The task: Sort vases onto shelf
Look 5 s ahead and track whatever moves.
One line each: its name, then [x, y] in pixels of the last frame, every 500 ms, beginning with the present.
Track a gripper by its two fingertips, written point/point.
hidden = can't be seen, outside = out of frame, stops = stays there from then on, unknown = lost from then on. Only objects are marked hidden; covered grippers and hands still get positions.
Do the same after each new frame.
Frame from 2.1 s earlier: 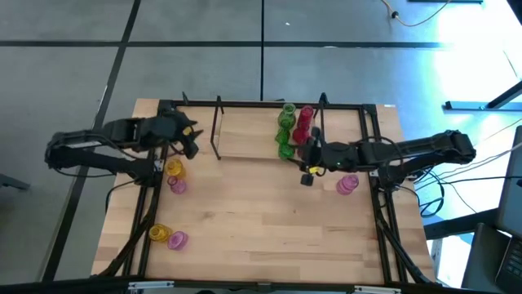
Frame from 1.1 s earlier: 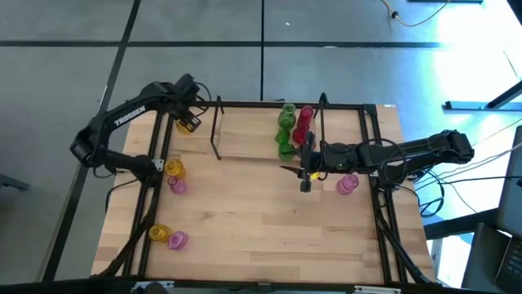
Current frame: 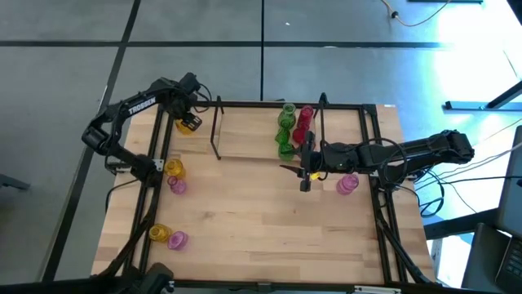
yellow glass vase: [184, 126] hidden hidden hidden hidden [242, 186] [246, 191] [251, 195] stops
robot's left gripper: [182, 118]/[188, 123] [184, 121]/[186, 123] [183, 117]/[184, 119] [185, 103]/[187, 105] [212, 121]/[213, 123] [234, 166]/[234, 168] [244, 192]/[243, 194] [247, 192]/[247, 197] [247, 186]/[247, 192] [246, 183]/[246, 190] [249, 191]/[248, 197]

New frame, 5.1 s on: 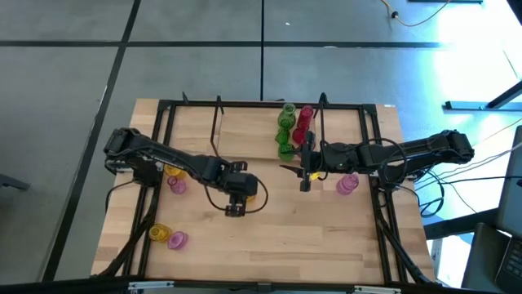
yellow glass vase: [251, 194] [252, 194] [252, 194] [253, 193] hidden hidden [259, 128] [265, 122] stops
robot's left gripper: [249, 191]/[248, 197] [248, 192]/[248, 196] [250, 193]/[250, 195] [251, 191]/[251, 192] [254, 174]/[254, 174] [259, 142]/[259, 143] [259, 121]/[259, 121] [264, 117]/[264, 117] [268, 115]/[268, 115] stops
robot's right gripper: [280, 164]/[281, 154] [280, 165]/[281, 154] [280, 165]/[281, 154] [280, 165]/[281, 154] [285, 163]/[286, 153] [294, 163]/[295, 153] stops

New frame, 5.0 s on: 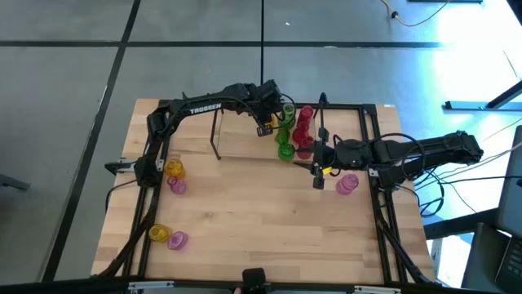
robot's left gripper: [269, 114]/[270, 118] [265, 108]/[267, 113] [237, 118]/[238, 124] [214, 140]/[216, 146] [193, 140]/[196, 146] [177, 169]/[180, 173] [174, 170]/[178, 174] [176, 167]/[179, 171] [176, 167]/[180, 171] [179, 170]/[180, 172] [183, 168]/[185, 170]

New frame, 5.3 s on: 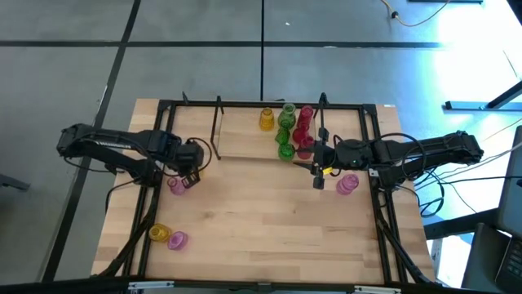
yellow glass vase: [194, 171] [210, 179] [232, 192] [247, 190] [255, 162] [257, 138] [260, 133] [265, 132] stops
robot's left gripper: [191, 167]/[192, 170] [208, 174]/[209, 177] [229, 188]/[229, 190] [244, 190]/[244, 193] [254, 155]/[254, 158] [249, 135]/[250, 138] [254, 133]/[254, 135] [261, 133]/[261, 135] [263, 134]/[263, 137] [266, 133]/[266, 136] [268, 130]/[269, 136]

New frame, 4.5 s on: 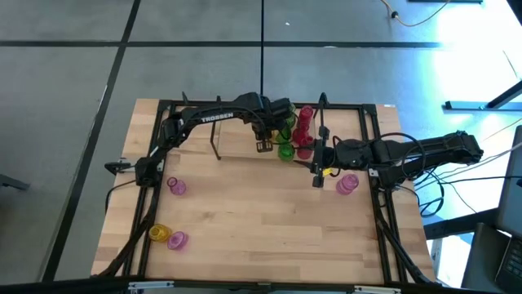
robot's left gripper: [266, 133]/[266, 136] [268, 130]/[269, 136] [268, 124]/[269, 132] [269, 126]/[269, 134] [259, 131]/[260, 140] [238, 152]/[239, 161] [209, 171]/[212, 179] [178, 197]/[181, 204] [161, 215]/[165, 223] [153, 228]/[156, 236] [151, 224]/[154, 232]
robot's right gripper: [294, 160]/[295, 150] [294, 160]/[295, 150] [294, 160]/[295, 150] [294, 160]/[295, 150] [292, 161]/[293, 151] [291, 165]/[292, 154] [290, 166]/[291, 155] [290, 165]/[291, 155] [286, 164]/[287, 153] stops

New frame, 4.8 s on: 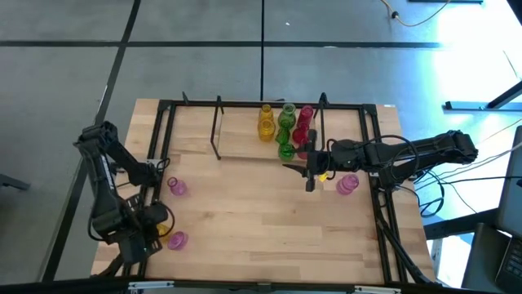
yellow glass vase: [161, 234] [161, 234] [161, 233] [161, 232] [161, 233] [162, 234] [165, 226] [184, 214] [203, 202] [231, 178] [250, 155]
robot's left gripper: [152, 223]/[155, 231] [153, 224]/[155, 230] [152, 230]/[153, 236] [152, 228]/[155, 234] [155, 228]/[157, 233] [156, 228]/[157, 231] [157, 219]/[158, 220] [168, 206]/[169, 208] [192, 196]/[193, 197] [225, 171]/[226, 173] [243, 147]/[243, 149]

